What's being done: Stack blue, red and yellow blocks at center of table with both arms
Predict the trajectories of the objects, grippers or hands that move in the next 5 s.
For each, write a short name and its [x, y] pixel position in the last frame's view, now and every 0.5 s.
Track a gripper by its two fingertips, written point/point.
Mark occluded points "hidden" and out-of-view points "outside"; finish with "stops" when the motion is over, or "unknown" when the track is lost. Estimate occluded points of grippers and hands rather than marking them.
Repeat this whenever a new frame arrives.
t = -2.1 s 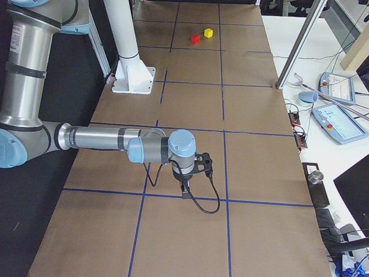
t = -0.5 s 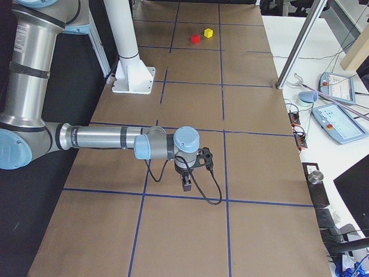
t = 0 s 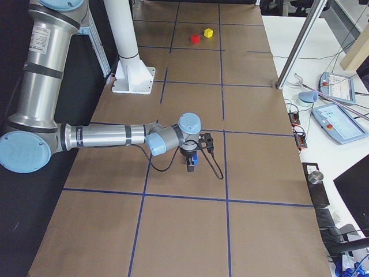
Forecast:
blue block: [192, 159] [192, 159] [192, 159] [192, 159] [194, 137] [196, 112] [197, 89] [198, 78] [198, 77] [198, 79] [197, 80]
robot's right gripper: [186, 154]/[189, 171] [191, 146]/[193, 161] [191, 150]/[191, 165] [192, 150]/[192, 164] [194, 149]/[195, 157] [199, 114]/[200, 121] [199, 79]/[198, 85] [200, 71]/[199, 76] [200, 74]/[199, 79] [199, 76]/[198, 81] [199, 76]/[197, 82]

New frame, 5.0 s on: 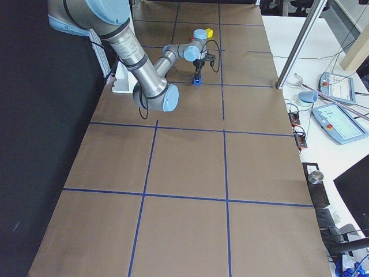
robot's left gripper: outside outside [200, 3]/[196, 6] [203, 22]/[196, 25] [200, 30]/[194, 33] [198, 34]/[191, 37] [196, 36]/[190, 39] [196, 38]/[193, 40] [199, 46]/[196, 48] [195, 59]/[194, 63] [195, 68]/[194, 73]
robot's right gripper: [199, 76]/[197, 82] [198, 70]/[196, 78] [197, 67]/[195, 78] [195, 72]/[193, 84] [194, 73]/[193, 85] [194, 73]/[192, 85] [193, 74]/[192, 85] [194, 74]/[193, 85] [198, 82]/[198, 95] [200, 90]/[201, 103] [198, 91]/[199, 104]

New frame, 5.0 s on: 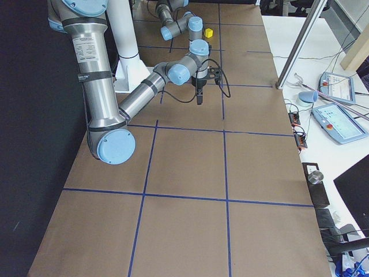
robot's left gripper: [195, 68]/[194, 73] [195, 71]/[194, 75] [196, 71]/[195, 76] [197, 72]/[196, 77] [199, 68]/[197, 76] [206, 49]/[205, 56] [213, 30]/[209, 36] [216, 15]/[210, 20] [216, 17]/[210, 21] [214, 23]/[209, 27] [211, 28]/[205, 32]
robot's right gripper: [198, 91]/[199, 104] [197, 92]/[198, 105] [196, 93]/[197, 106] [196, 93]/[197, 106] [197, 93]/[198, 106] [198, 95]/[199, 108] [200, 105]/[203, 118] [198, 115]/[201, 129] [195, 120]/[198, 135] stops

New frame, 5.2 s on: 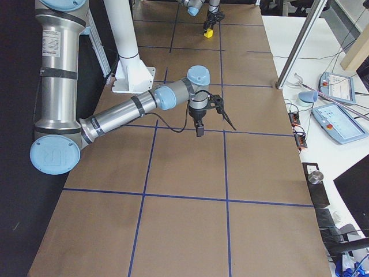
yellow block: [208, 33] [208, 33] [209, 35] [205, 43] [197, 57] [197, 61] [197, 65] [198, 67] stops
robot's left gripper: [210, 29]/[204, 33] [208, 32]/[203, 35] [209, 33]/[206, 35] [205, 44]/[203, 47] [197, 55]/[197, 60] [195, 63]/[195, 67] [197, 64]/[196, 69] [198, 65]/[197, 70] [198, 65]/[197, 70] [199, 64]/[197, 71] [202, 54]/[200, 61]

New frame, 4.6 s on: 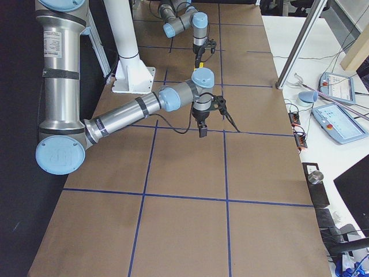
robot's left gripper: [199, 62]/[197, 71] [202, 47]/[201, 54] [202, 29]/[199, 35] [204, 10]/[200, 17] outside outside outside outside outside outside outside
robot's right gripper: [198, 121]/[201, 136] [199, 121]/[203, 136] [206, 124]/[210, 139] [202, 138]/[206, 155] [188, 158]/[193, 176] [183, 162]/[188, 180] [183, 161]/[189, 180] [181, 163]/[185, 182] [174, 169]/[176, 189] stops

